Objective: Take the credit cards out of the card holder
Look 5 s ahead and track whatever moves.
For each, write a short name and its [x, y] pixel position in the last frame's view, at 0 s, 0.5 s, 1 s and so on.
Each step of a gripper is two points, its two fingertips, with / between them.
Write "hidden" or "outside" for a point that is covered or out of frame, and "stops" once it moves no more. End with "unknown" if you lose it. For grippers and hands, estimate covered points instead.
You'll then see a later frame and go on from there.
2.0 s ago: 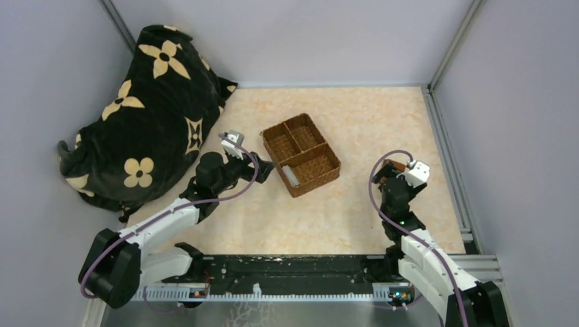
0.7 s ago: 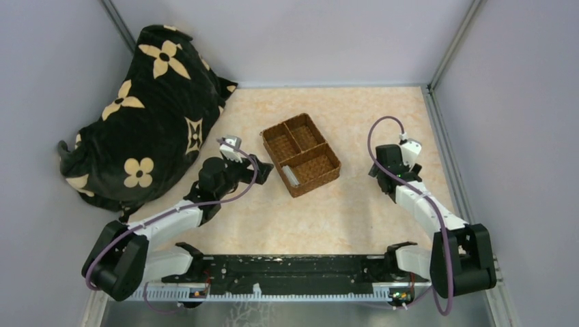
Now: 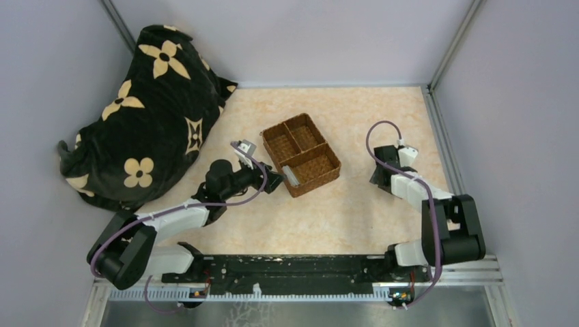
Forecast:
brown wicker divided basket: [300, 154] [300, 154] [300, 154] [300, 154] [295, 152] [283, 147] [271, 141] stops
robot's left gripper: [272, 167]/[286, 175] [271, 167]/[285, 176] [269, 167]/[283, 175] [266, 165]/[282, 173] [264, 165]/[281, 173] [264, 166]/[280, 173] [263, 165]/[279, 173] [256, 166]/[275, 173] [270, 168]/[285, 176] [282, 175]/[296, 184] [281, 172]/[296, 182]
robot's right gripper: [383, 182]/[399, 190] [383, 188]/[383, 188] [349, 188]/[359, 191] [334, 189]/[334, 189] [323, 182]/[323, 182] [311, 174]/[311, 174] [295, 171]/[295, 171] [308, 165]/[319, 166] [368, 159]/[386, 166] [379, 168]/[397, 174] [384, 161]/[400, 165]

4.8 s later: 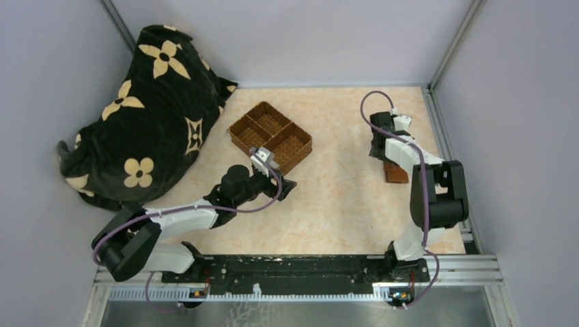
brown leather card holder: [395, 169] [395, 169] [390, 172] [368, 179] [346, 186] [324, 193] [322, 195] [320, 195] [315, 201] [312, 207] [311, 209]
robot's left gripper: [281, 172]/[296, 182] [280, 172]/[296, 182] [281, 172]/[296, 183] [283, 176]/[299, 187] [280, 180]/[297, 190] [280, 186]/[297, 196] [274, 193]/[292, 202] [275, 196]/[292, 205] [275, 196]/[293, 205] [291, 199]/[301, 203] [302, 214]/[302, 214]
robot's right gripper: [383, 157]/[401, 163] [391, 161]/[394, 162] [388, 160]/[388, 160] [323, 172]/[323, 172] [343, 186]/[352, 189] [319, 181]/[332, 181] [317, 190]/[329, 189] [324, 190]/[324, 190] [318, 197]/[318, 197] [316, 199]/[316, 199] [314, 201]/[314, 201]

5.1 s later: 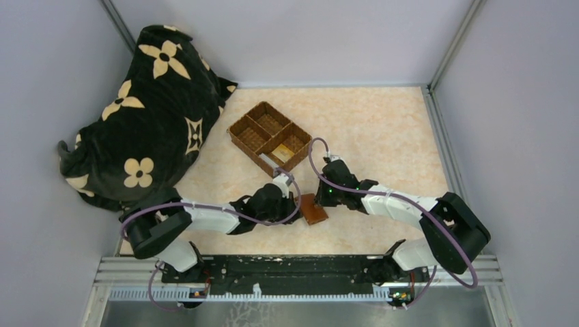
brown leather card holder: [311, 209] [309, 209] [308, 209] [310, 208] [311, 207] [309, 204] [309, 203] [309, 203] [309, 202] [312, 201] [320, 195]
robot's left gripper: [301, 213]/[302, 214] [294, 208]/[294, 208] [296, 212]/[303, 214] [309, 213]/[309, 213] [308, 210]/[308, 210] [302, 209]/[302, 209] [306, 209]/[306, 209] [307, 209]/[307, 209] [305, 209]/[305, 209] [307, 207]/[307, 207] [301, 208]/[313, 210]
robot's right gripper: [315, 201]/[315, 201] [313, 203]/[313, 203] [312, 199]/[312, 199] [314, 199]/[314, 199] [317, 197]/[317, 197] [321, 195]/[327, 195] [309, 201]/[322, 200] [314, 199]/[316, 199] [316, 198]/[316, 198] [328, 191]/[328, 191] [334, 187]/[334, 187]

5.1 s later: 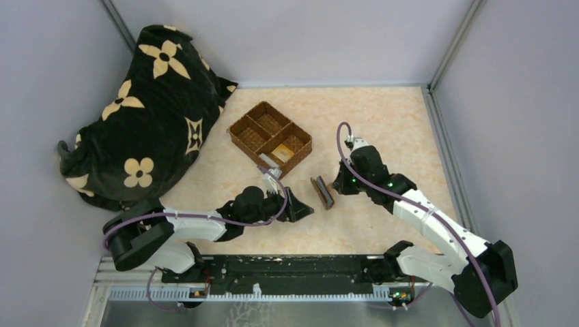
brown leather card holder: [322, 192] [330, 190] [335, 187] [341, 185] [342, 187] [344, 188] [335, 188] [314, 190] [313, 195] [316, 194] [320, 194]
robot's right gripper: [334, 184]/[334, 184] [345, 180]/[345, 180] [363, 180]/[363, 180] [370, 180]/[383, 184] [347, 172]/[359, 173] [329, 186]/[348, 183] [346, 186]/[347, 186] [324, 185]/[324, 185] [320, 196]/[326, 197] [325, 189]/[334, 191] [333, 187]/[339, 189]

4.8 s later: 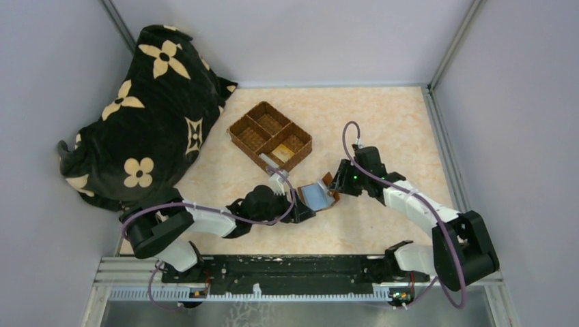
brown leather card holder: [318, 194] [322, 193] [323, 194] [322, 193] [330, 194] [333, 194] [336, 195] [340, 196] [341, 201] stops
robot's left gripper: [304, 212]/[315, 213] [307, 210]/[318, 211] [316, 203]/[327, 205] [317, 207]/[328, 208] [323, 199]/[335, 202] [333, 195]/[345, 198] [334, 198]/[345, 200] [334, 205]/[344, 208] [332, 206]/[342, 210] [333, 205]/[342, 209] [336, 208]/[346, 213]
robot's right gripper: [330, 187]/[337, 189] [341, 189]/[341, 189] [339, 195]/[339, 195] [333, 192]/[344, 195] [346, 200]/[346, 200] [341, 199]/[353, 202] [348, 192]/[361, 194] [344, 178]/[345, 178] [343, 200]/[343, 200] [344, 207]/[344, 207] [350, 201]/[350, 201]

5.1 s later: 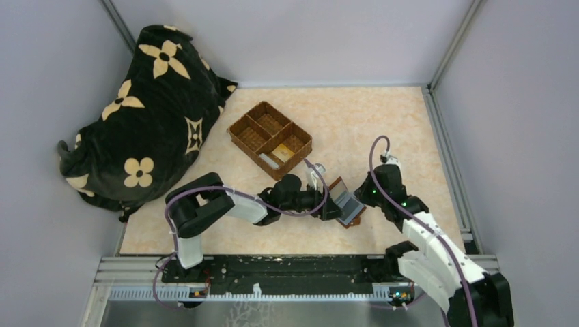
robot's left gripper: [337, 209]/[346, 214] [336, 212]/[345, 217] [331, 189]/[341, 193] [333, 189]/[343, 193] [320, 202]/[330, 205] [321, 199]/[331, 202] [320, 195]/[330, 198] [318, 193]/[329, 196] [316, 197]/[327, 199] [317, 198]/[328, 200] [325, 197]/[329, 198]
robot's right gripper: [356, 192]/[356, 192] [350, 199]/[350, 199] [339, 212]/[341, 212] [338, 222]/[340, 223] [345, 213]/[348, 214] [336, 212]/[336, 212] [339, 200]/[339, 200] stops

